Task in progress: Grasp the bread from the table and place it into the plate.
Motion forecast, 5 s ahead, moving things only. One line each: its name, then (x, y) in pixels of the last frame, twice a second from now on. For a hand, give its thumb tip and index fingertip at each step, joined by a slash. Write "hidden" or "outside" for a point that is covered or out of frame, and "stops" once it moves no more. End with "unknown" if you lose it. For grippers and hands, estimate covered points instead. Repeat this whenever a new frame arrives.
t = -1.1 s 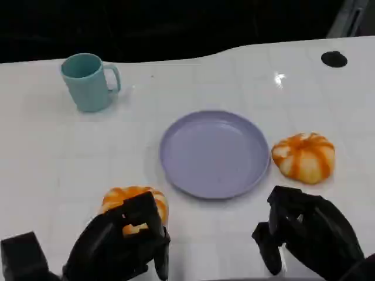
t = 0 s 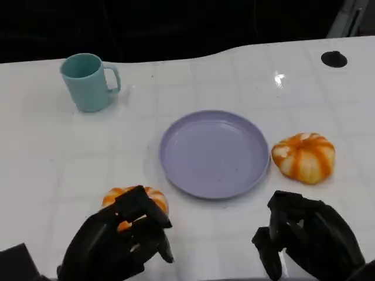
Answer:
orange striped bread roll: (134, 214) (134, 214) (134, 214) (134, 214) (136, 210) (137, 207) (128, 189) (132, 167) (159, 149) (193, 140) (206, 143)
left robot hand: (171, 261)/(169, 226) (160, 250)/(175, 171) (141, 241)/(165, 162) (131, 242)/(152, 175) (135, 235)/(148, 183) (139, 229)/(144, 190) (131, 215)/(135, 177) (135, 196)/(138, 157) (162, 179)/(164, 139) (195, 168)/(199, 127) (203, 167)/(214, 131)

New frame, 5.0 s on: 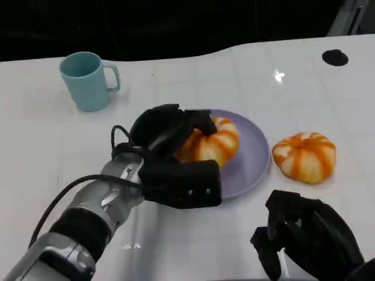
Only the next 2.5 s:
orange striped bread roll: (206, 143) (197, 160) stops
left robot hand: (203, 167)/(214, 131) (202, 172)/(211, 113) (205, 172)/(212, 112) (189, 194)/(194, 158) (173, 253)/(170, 214) (175, 278)/(168, 235)

